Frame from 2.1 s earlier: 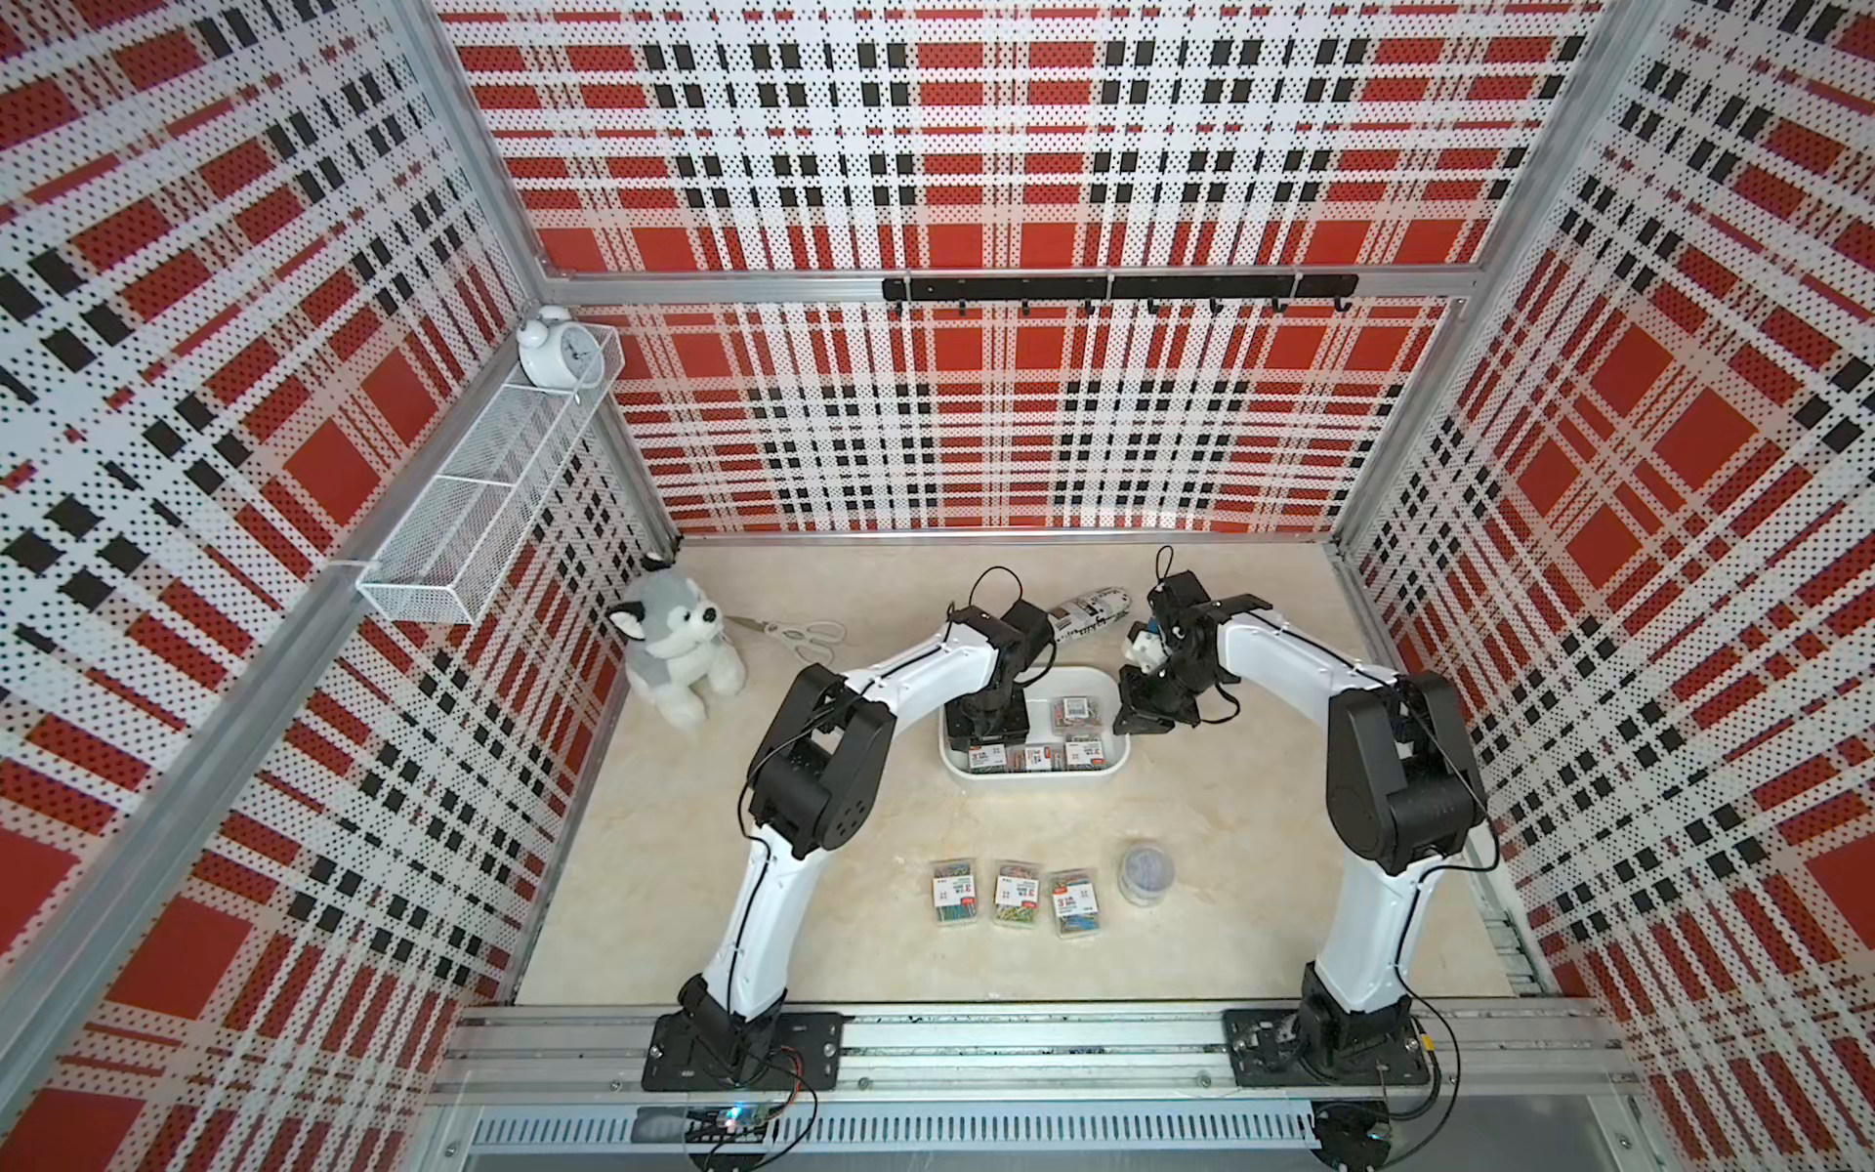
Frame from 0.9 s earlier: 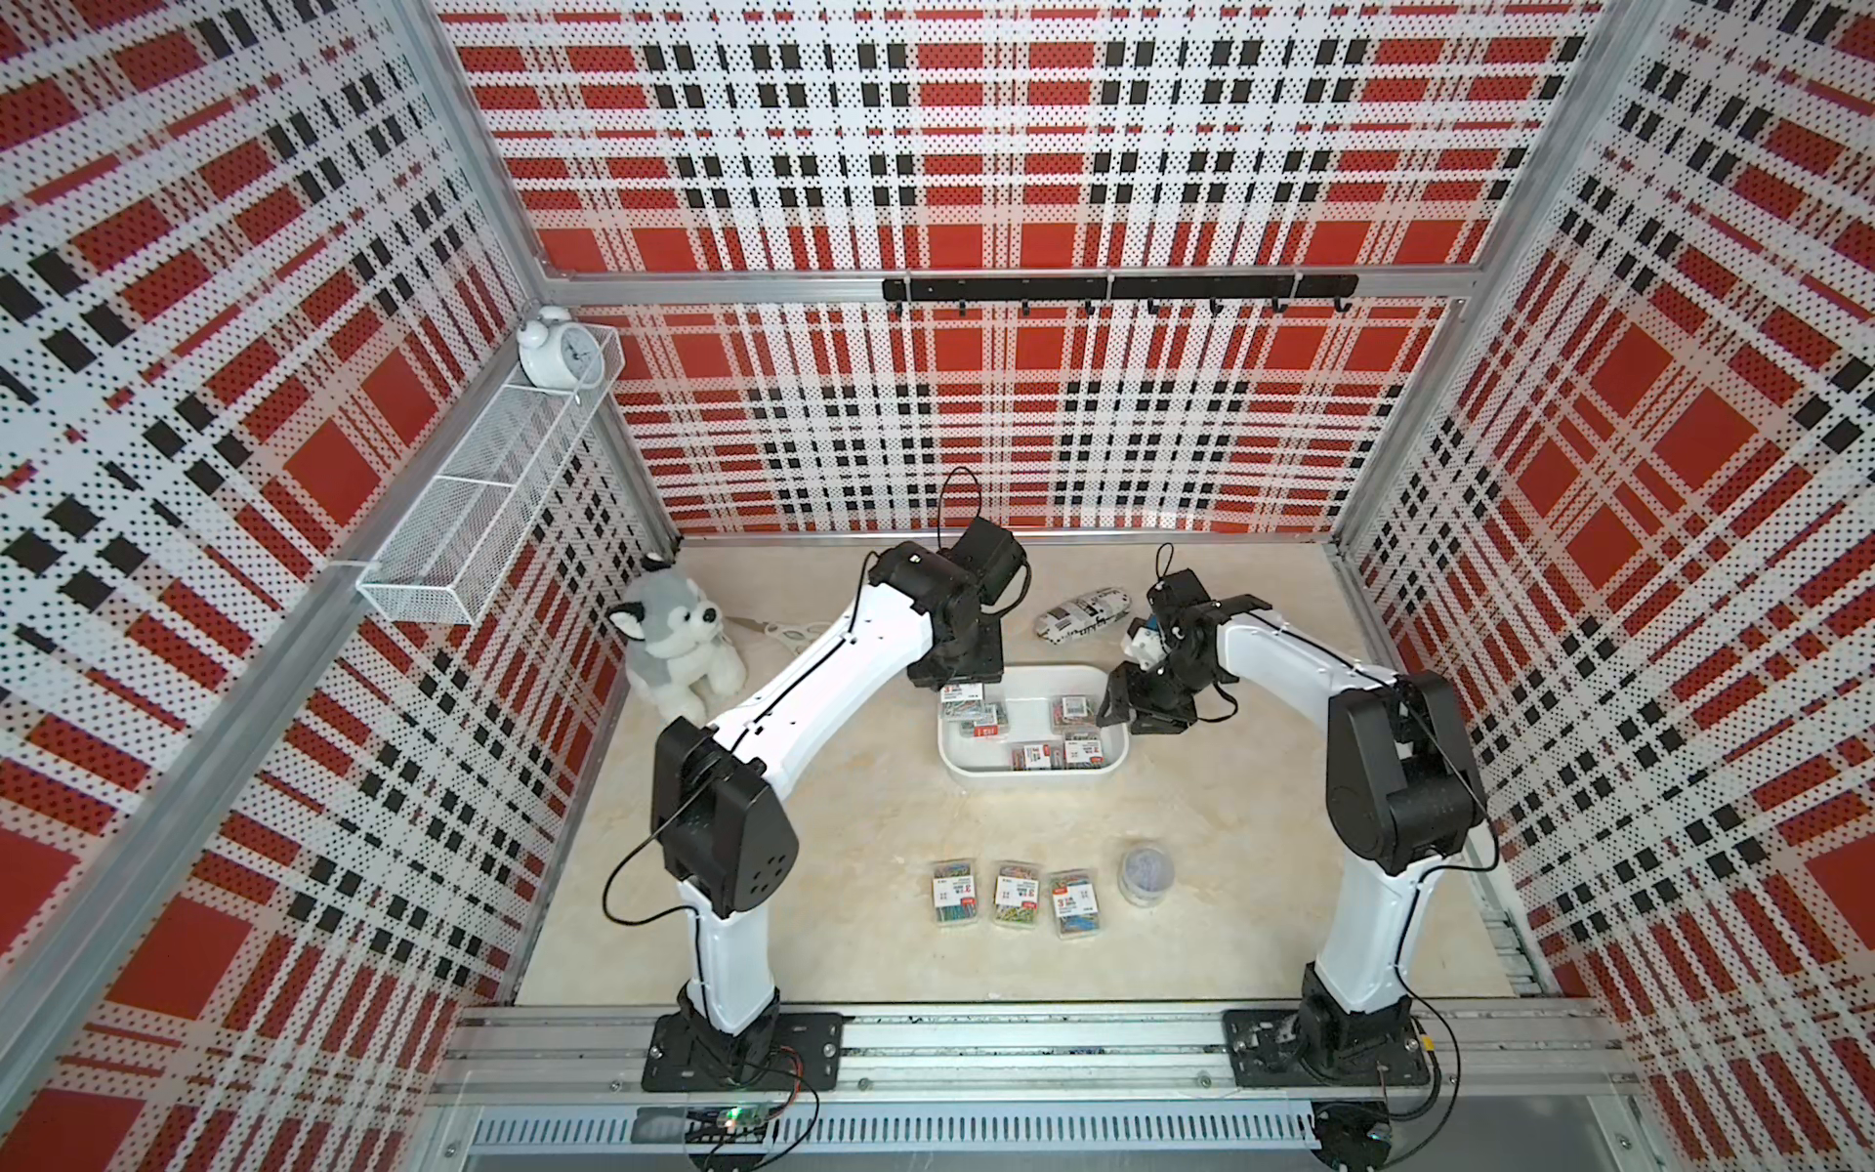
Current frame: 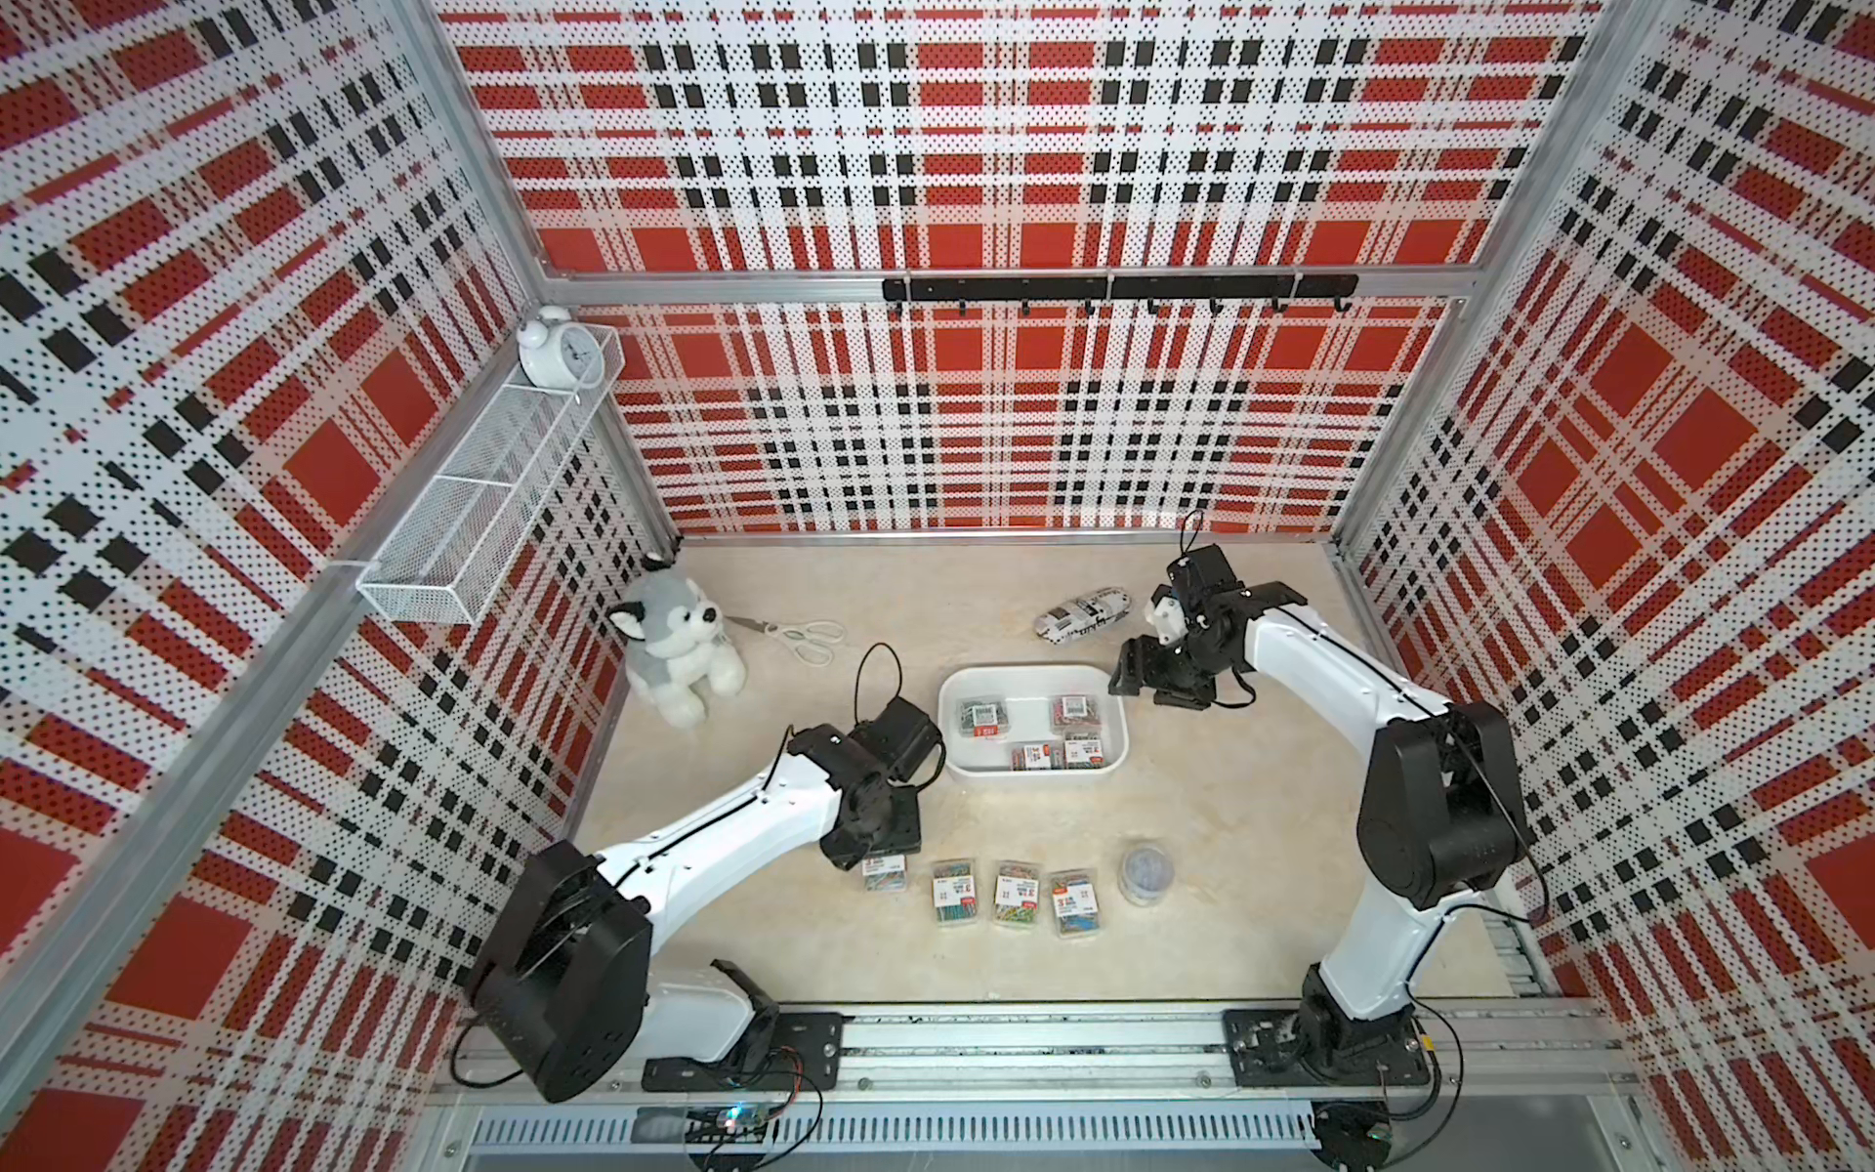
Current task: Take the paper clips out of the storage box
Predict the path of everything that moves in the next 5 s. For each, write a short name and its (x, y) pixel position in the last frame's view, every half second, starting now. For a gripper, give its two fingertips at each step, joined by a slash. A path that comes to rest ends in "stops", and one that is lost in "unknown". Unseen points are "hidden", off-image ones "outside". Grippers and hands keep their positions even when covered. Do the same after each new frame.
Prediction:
robot's left gripper: (865, 846)/(906, 840) (869, 875)/(909, 871) (872, 883)/(913, 881) (867, 887)/(916, 883) (865, 883)/(919, 879) (865, 744)/(919, 736) (1000, 616)/(1042, 644) (1046, 667)/(1071, 701) (1028, 690)/(1052, 725) (1005, 687)/(1030, 720) (997, 683)/(1021, 715)
robot's right gripper: (1112, 689)/(1156, 699) (1114, 688)/(1159, 699) (1114, 688)/(1159, 698) (1114, 688)/(1159, 698) (1115, 687)/(1160, 698) (1115, 686)/(1159, 698) (1102, 700)/(1144, 712) (1102, 738)/(1121, 743) (1107, 733)/(1112, 735) stops

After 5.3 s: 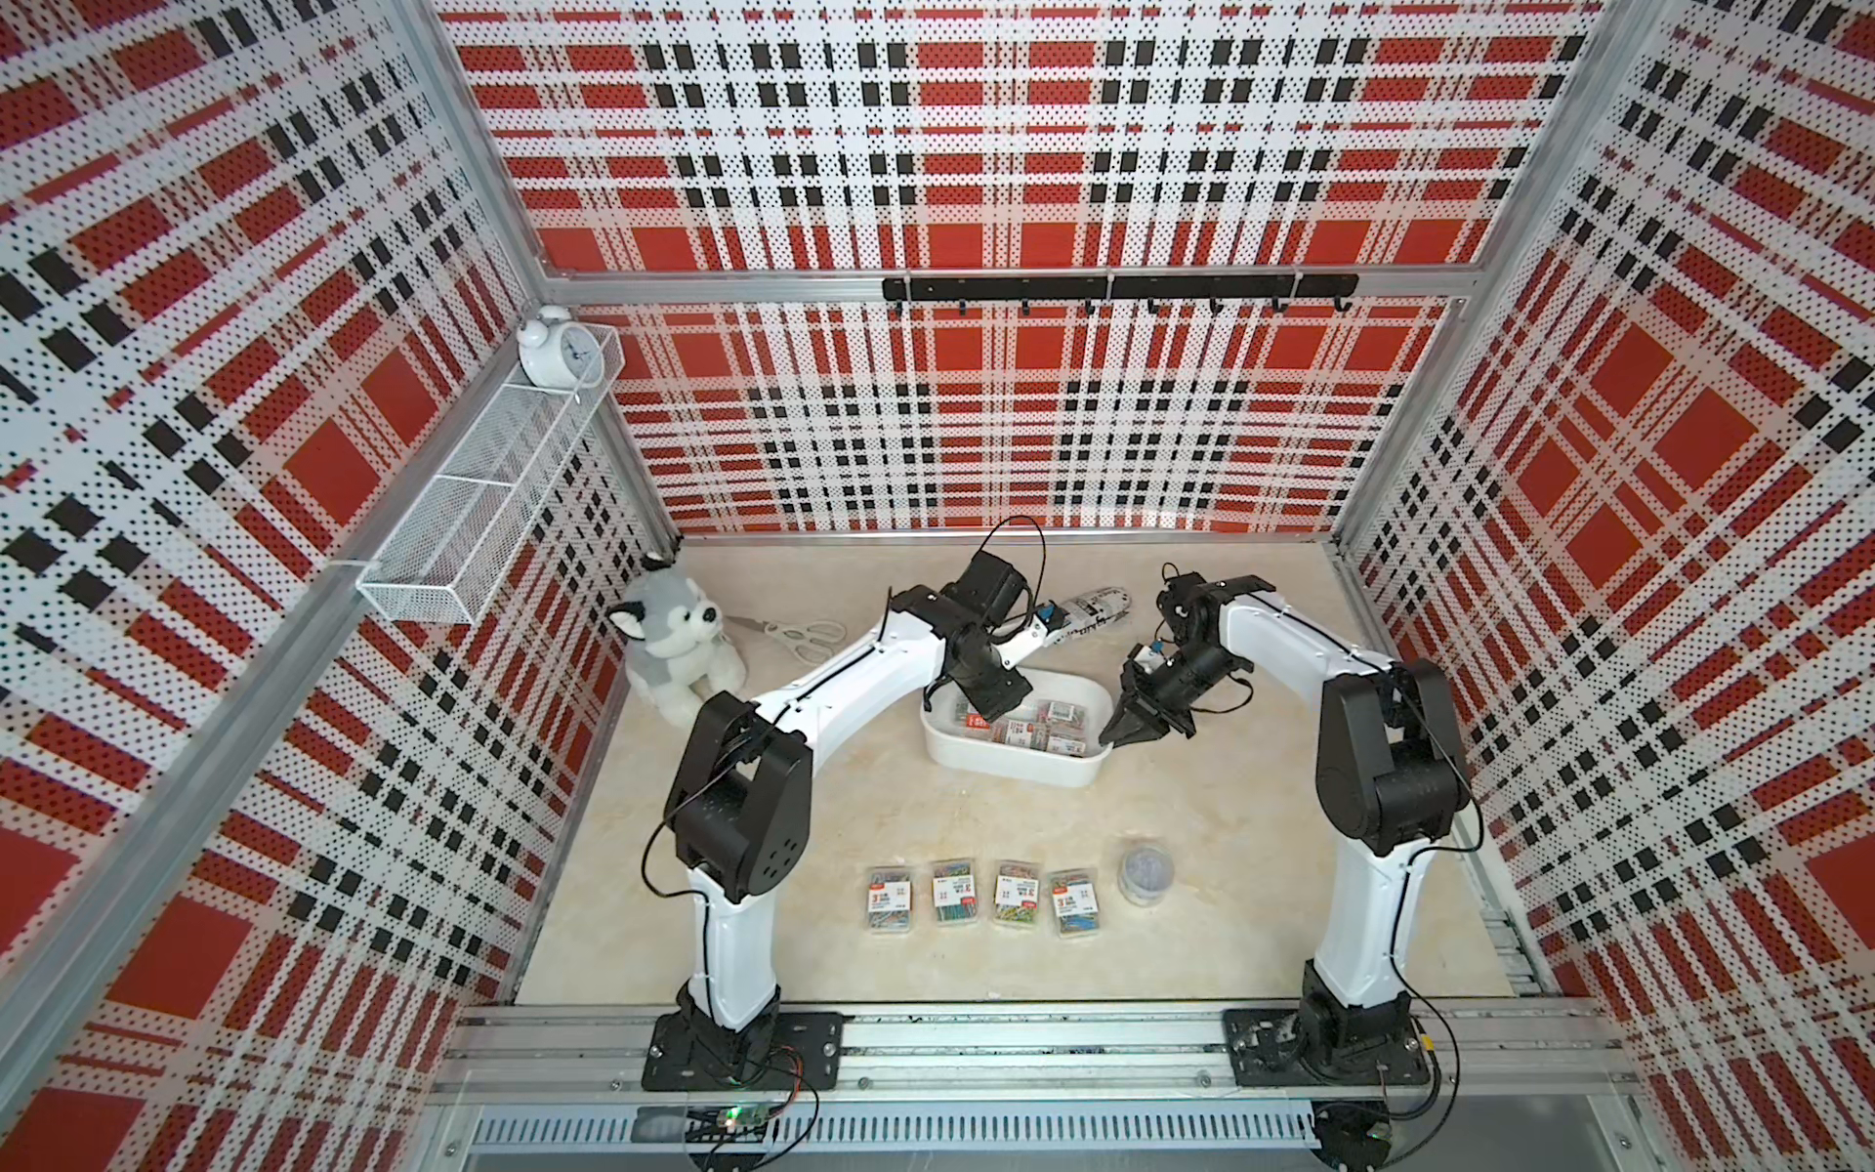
robot's left gripper: (991, 673)/(1016, 706) (974, 668)/(1006, 703) (979, 696)/(1014, 743) (986, 703)/(1012, 766) (996, 705)/(1016, 771) (1005, 713)/(1021, 773) (1007, 721)/(1019, 766) (1006, 707)/(1019, 750) (1000, 670)/(1022, 723) (1007, 722)/(1027, 781) (1008, 733)/(1024, 781)

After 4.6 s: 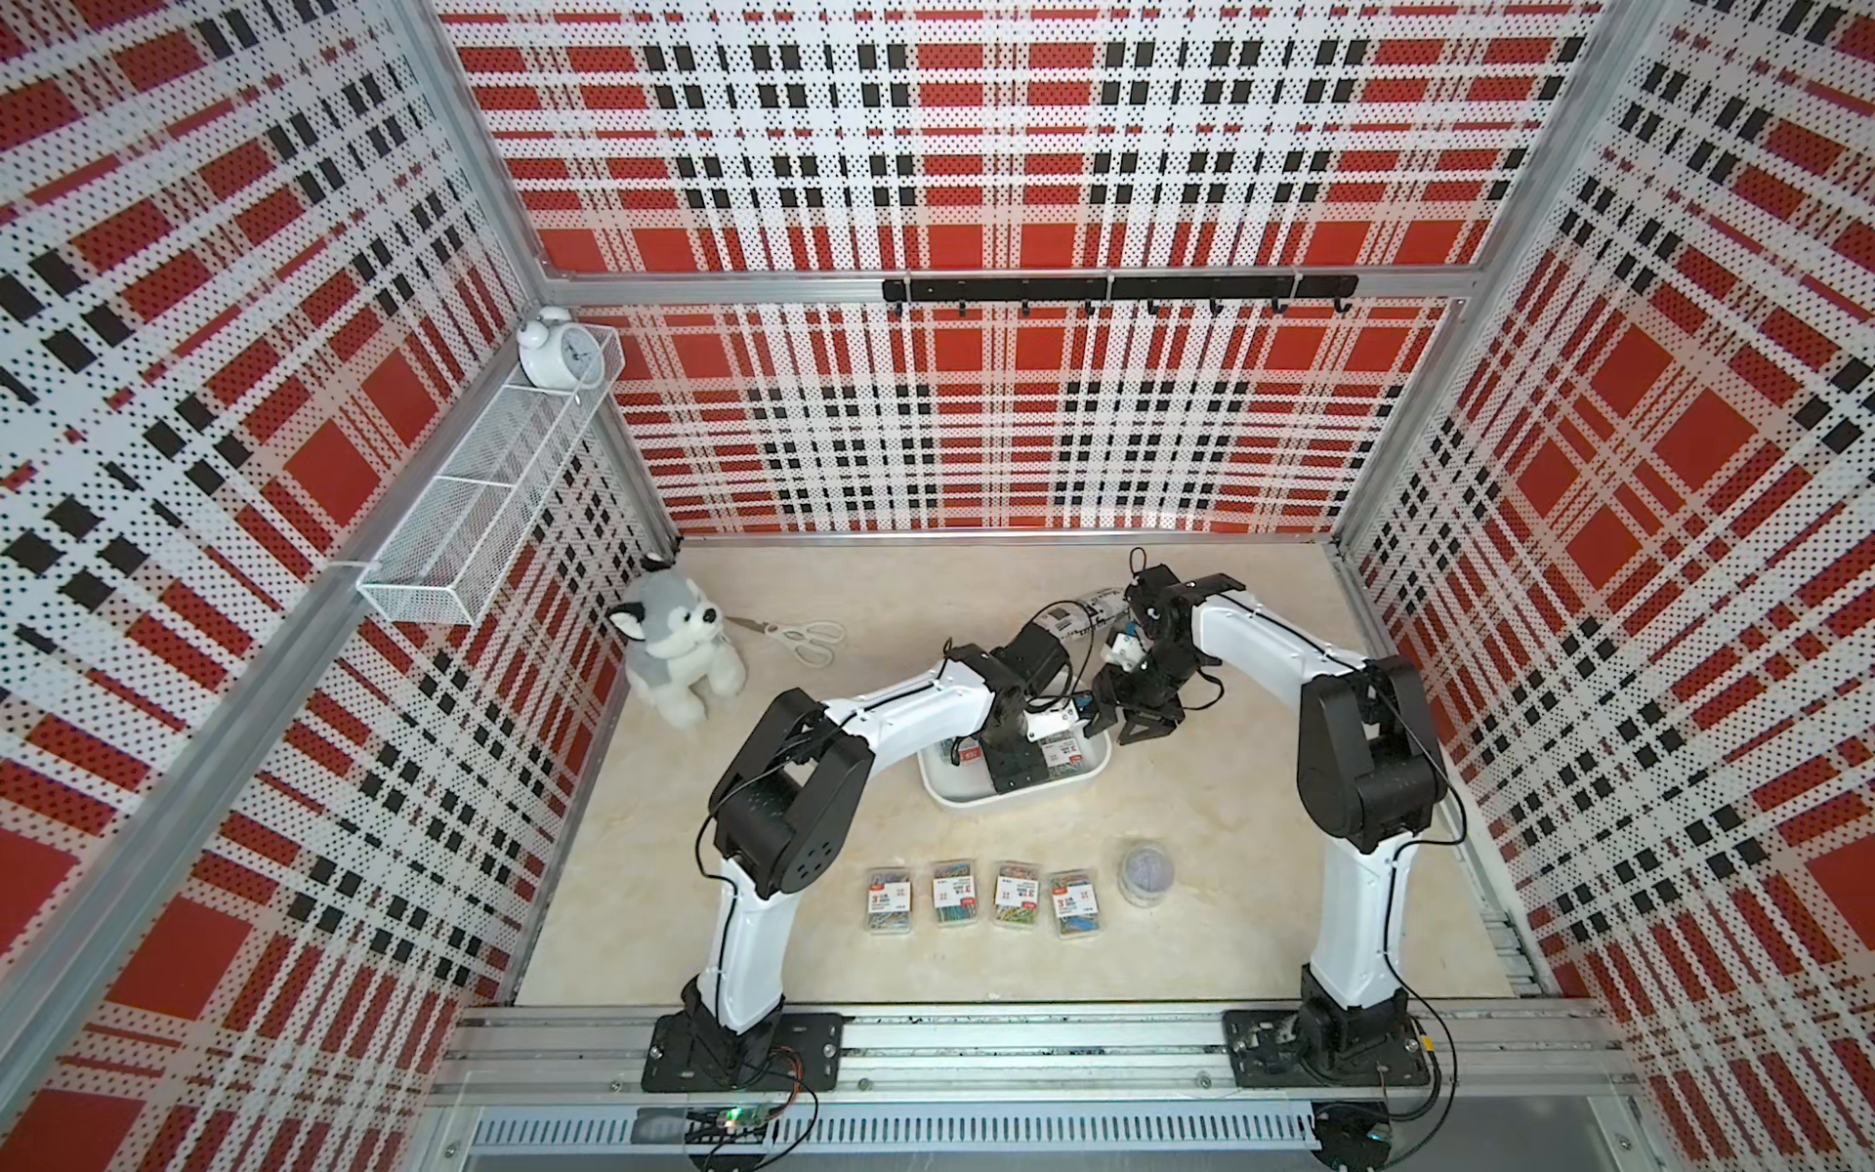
clear paper clip box: (1017, 768) (1017, 768) (1011, 759) (989, 718) (895, 793) (840, 879) (833, 885) (827, 888) stops
robot's left gripper: (1007, 723)/(1027, 783) (1009, 734)/(1023, 777) (1006, 732)/(1018, 767) (986, 682)/(1006, 716) (862, 728)/(905, 737) (830, 879)/(873, 871) (826, 872)/(869, 867) (800, 885)/(844, 886) (797, 895)/(845, 895) (794, 892)/(849, 894) (794, 845)/(858, 844)

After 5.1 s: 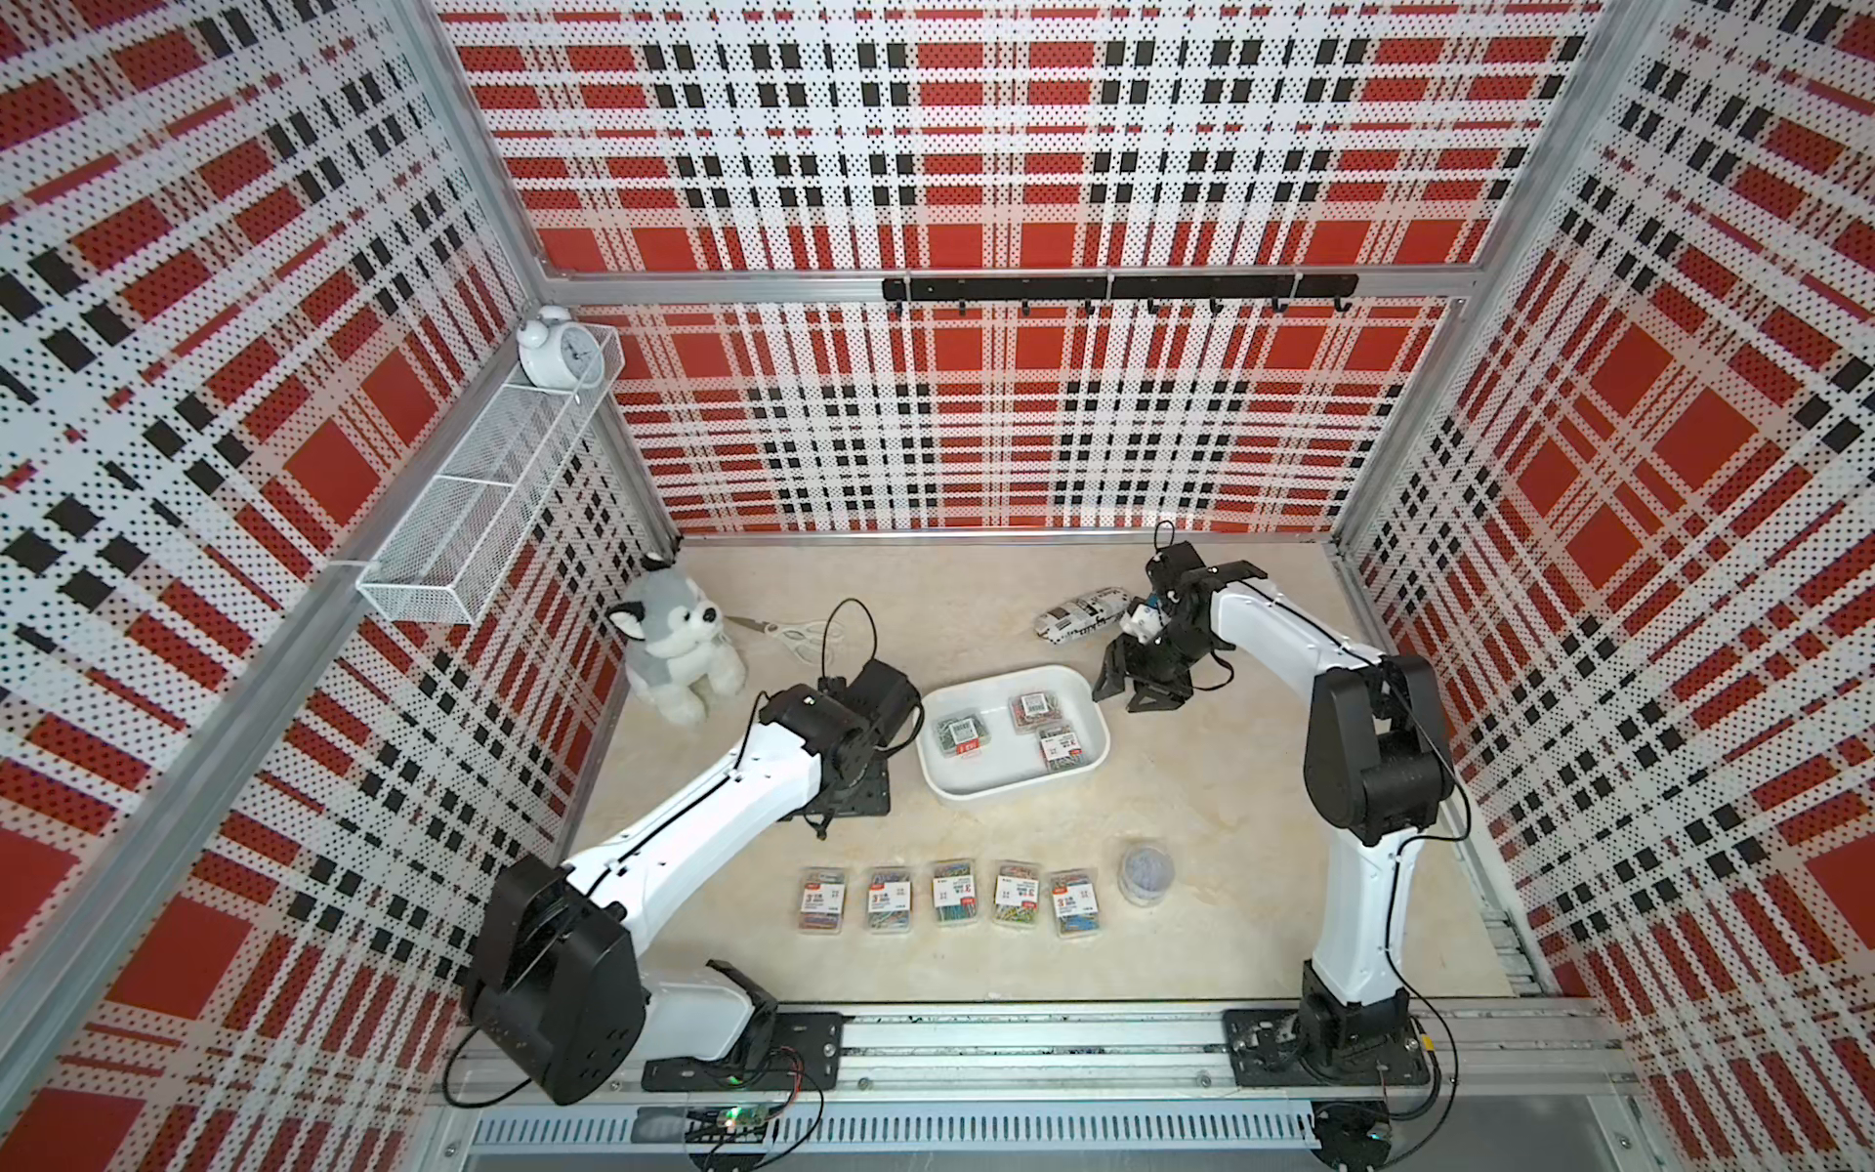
white storage box: (1011, 732) (1011, 732) (1011, 732) (1011, 732) (1018, 727) (1035, 716) (1043, 700) stops
clear paper clip box: (1060, 750) (1060, 750) (1060, 750) (1060, 750) (1066, 745) (1077, 734) (1084, 718) (1087, 716) (1091, 718) (1095, 720) (1087, 689)
clear paper clip box: (1034, 709) (1034, 709) (1034, 709) (1034, 709) (1040, 704) (1053, 693) (1063, 678) (1067, 679) stops
clear paper clip box: (961, 732) (961, 732) (961, 732) (961, 732) (969, 727) (985, 714) (993, 699) (997, 695) stops
robot's left gripper: (795, 801)/(861, 797) (779, 678)/(842, 656) (794, 676)/(851, 650) (804, 679)/(862, 653) stops
robot's right gripper: (1096, 696)/(1131, 708) (1094, 654)/(1132, 661) (1026, 715)/(1070, 710) (1032, 735)/(1081, 729) (1026, 732)/(1074, 728) (1035, 694)/(1084, 703) (1053, 653)/(1100, 670) (1072, 692)/(1123, 696) (1072, 709)/(1120, 707) (1077, 719)/(1112, 717) (1066, 674)/(1102, 674)

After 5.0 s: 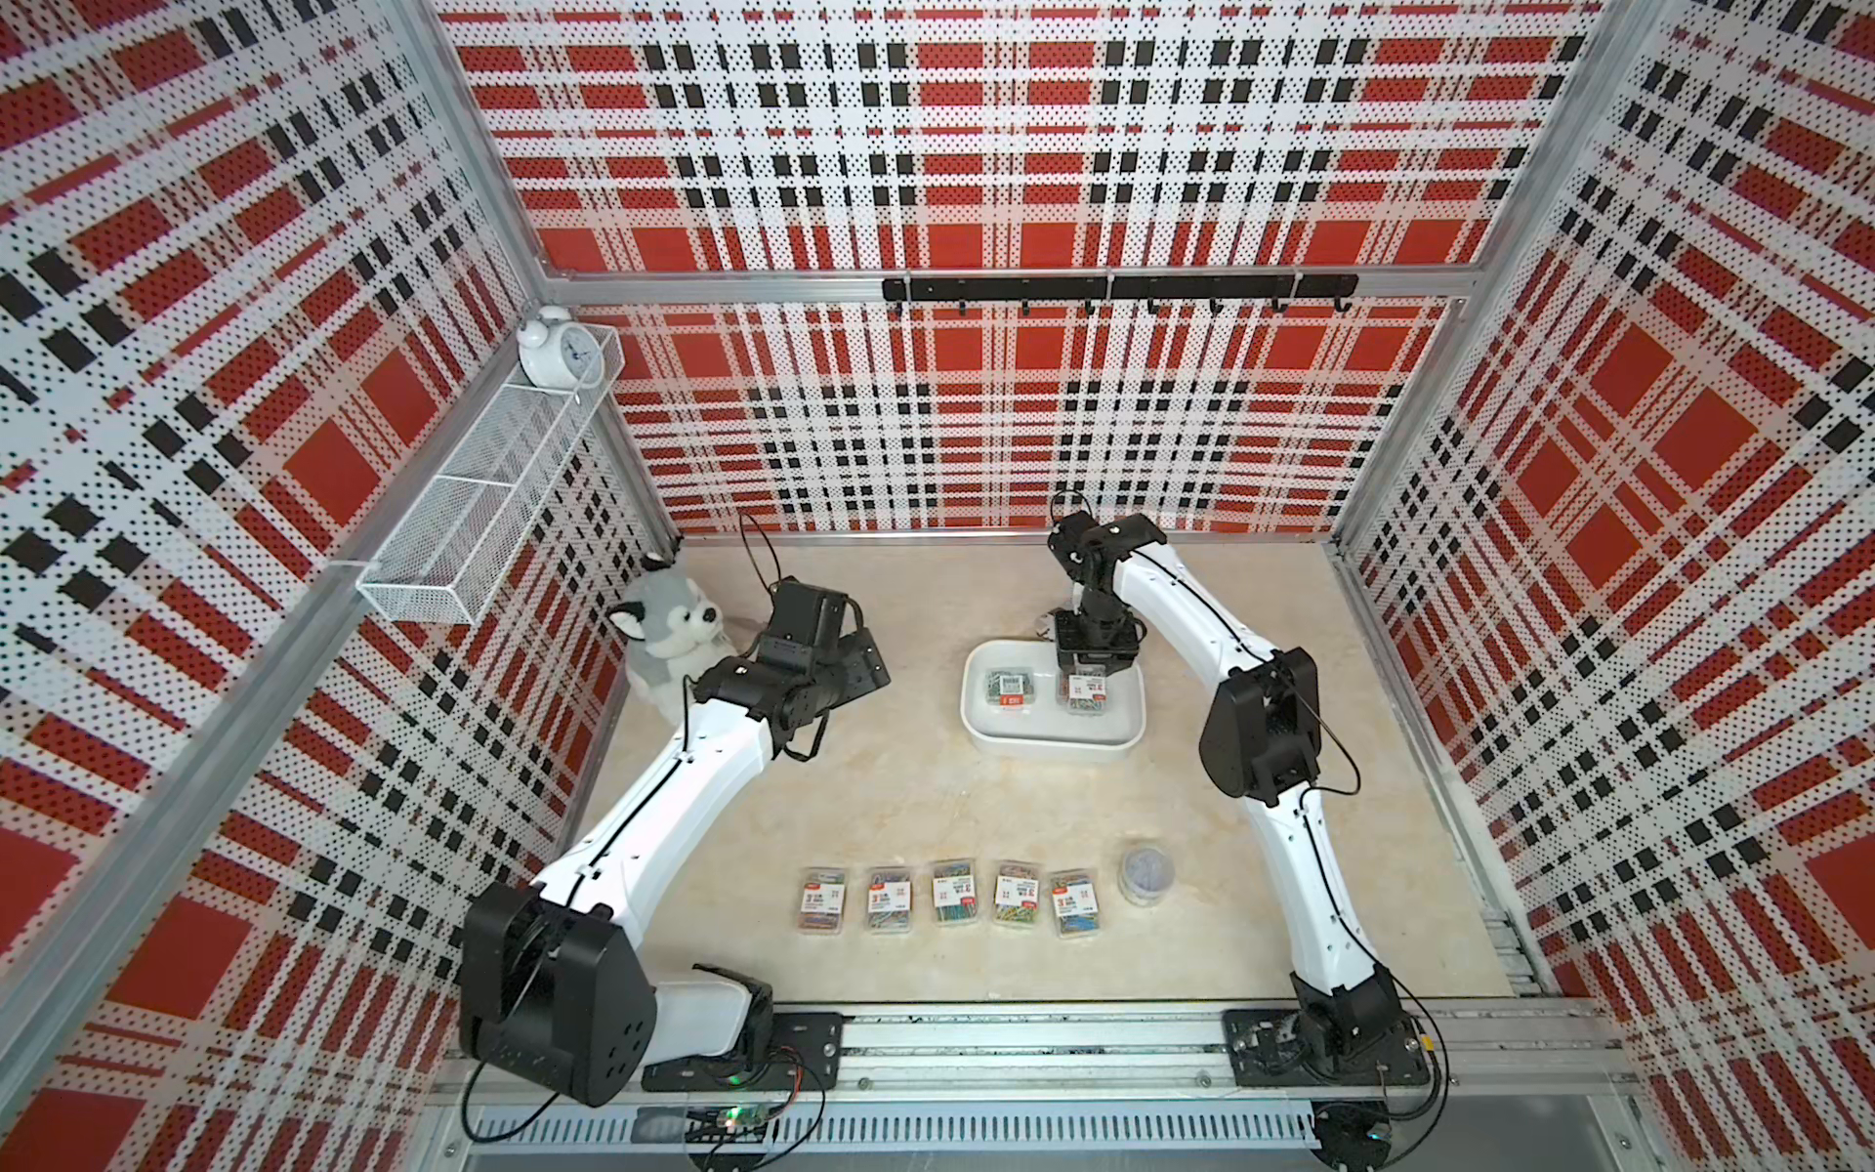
clear paper clip box: (1087, 689) (1096, 636) (1079, 748) (1083, 810) (1092, 815) (1101, 814) (1087, 807) stops
robot's right gripper: (1066, 674)/(1102, 674) (1071, 616)/(1110, 618) (1054, 741)/(1095, 737) (1053, 787)/(1093, 785) (1072, 794)/(1112, 793) (1079, 797)/(1117, 797) (1062, 791)/(1100, 790) (1057, 803)/(1098, 801) (1052, 803)/(1106, 800) (1050, 777)/(1112, 773) (1087, 652)/(1147, 654)

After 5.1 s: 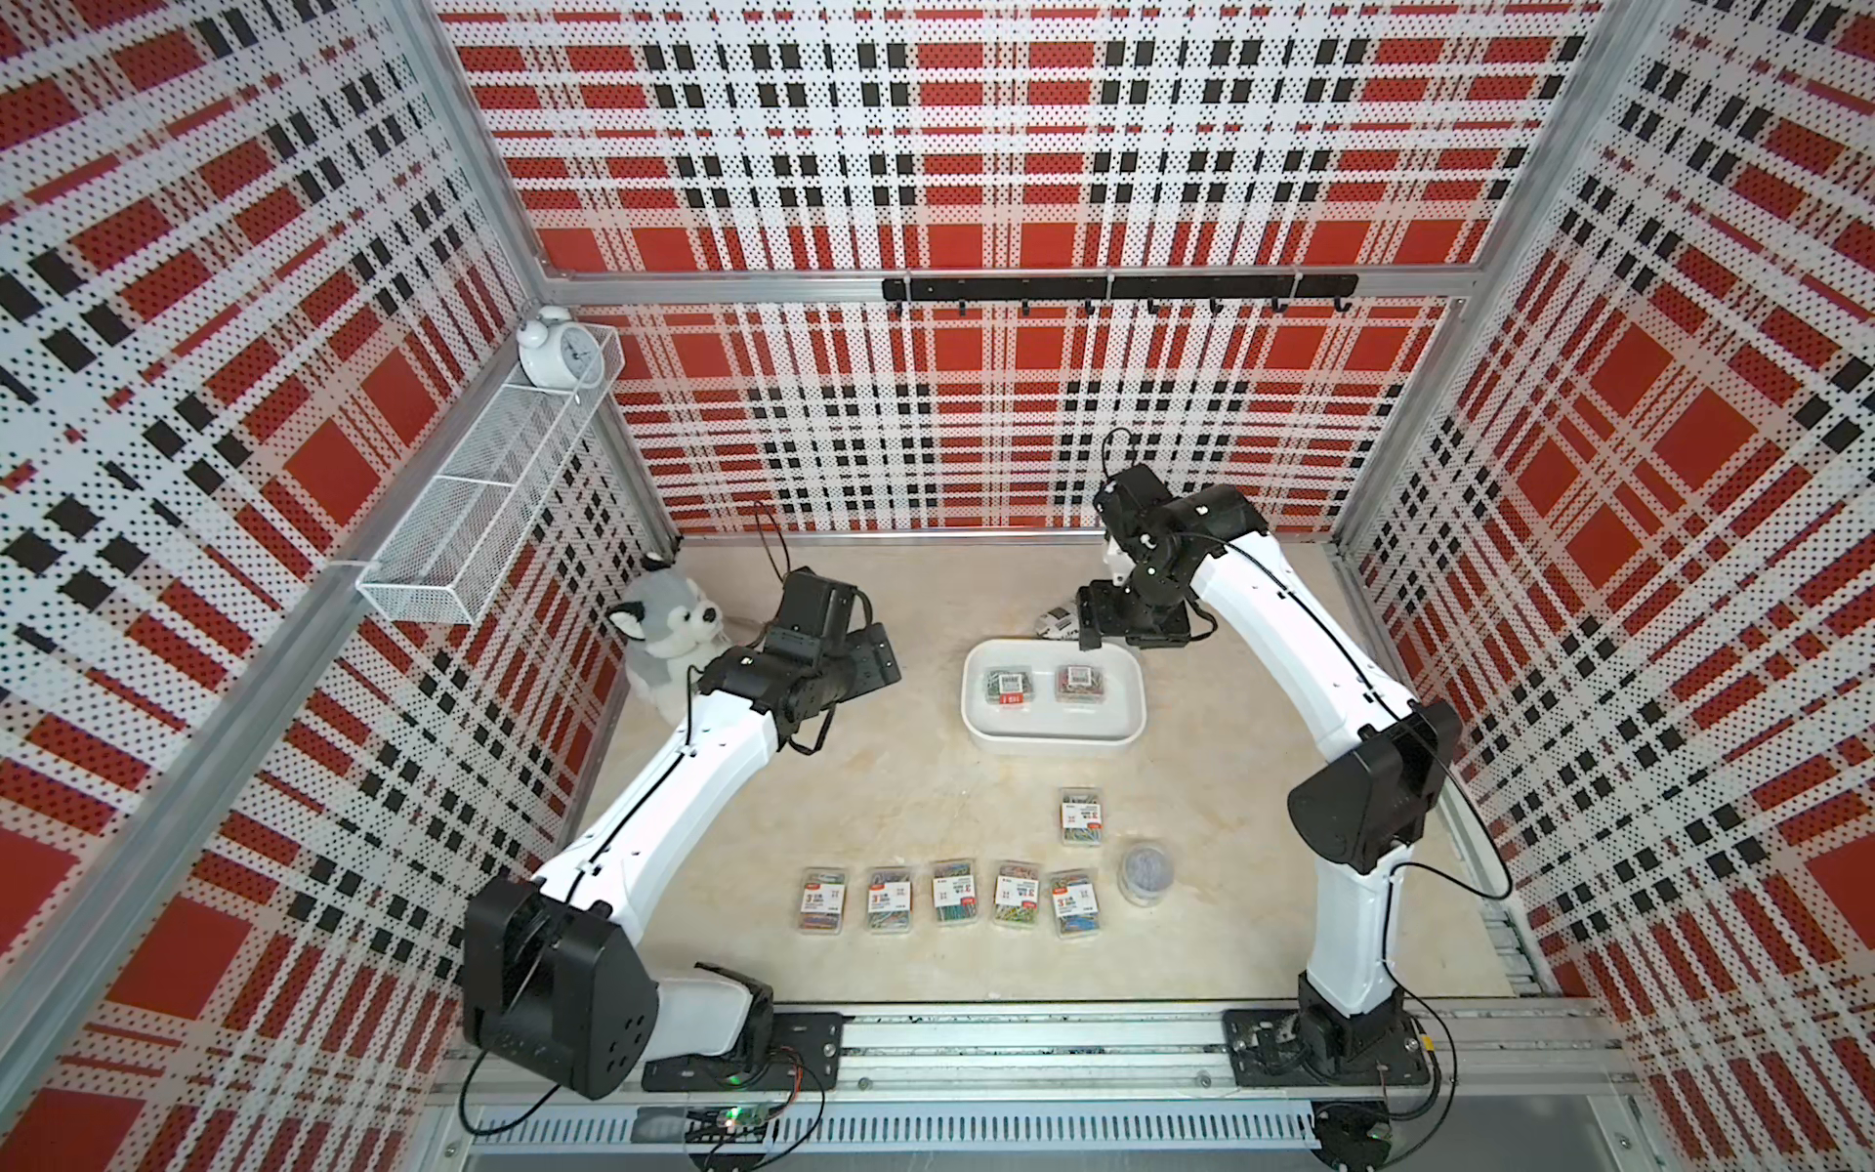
clear paper clip box: (1081, 683) (1081, 683) (1081, 680) (1079, 680) (1080, 680) (1078, 678) (1059, 654) (1020, 644) (1003, 660) (996, 666) (987, 671)
robot's left gripper: (825, 677)/(886, 654) (840, 677)/(900, 655) (843, 674)/(903, 653) (838, 677)/(898, 654) (835, 679)/(895, 656) (832, 681)/(892, 658) (832, 656)/(895, 639) (877, 640)/(942, 654) (944, 637)/(999, 689) (975, 628)/(1016, 686) (983, 645)/(1011, 692)
robot's right gripper: (1082, 645)/(1140, 645) (1071, 630)/(1116, 625) (1062, 667)/(1120, 669) (1056, 680)/(1116, 685) (1057, 681)/(1113, 686) (1056, 685)/(1106, 689) (1034, 654)/(1080, 667) (999, 634)/(1029, 664) (996, 623)/(1016, 659) (982, 647)/(1001, 685) (979, 642)/(995, 681)

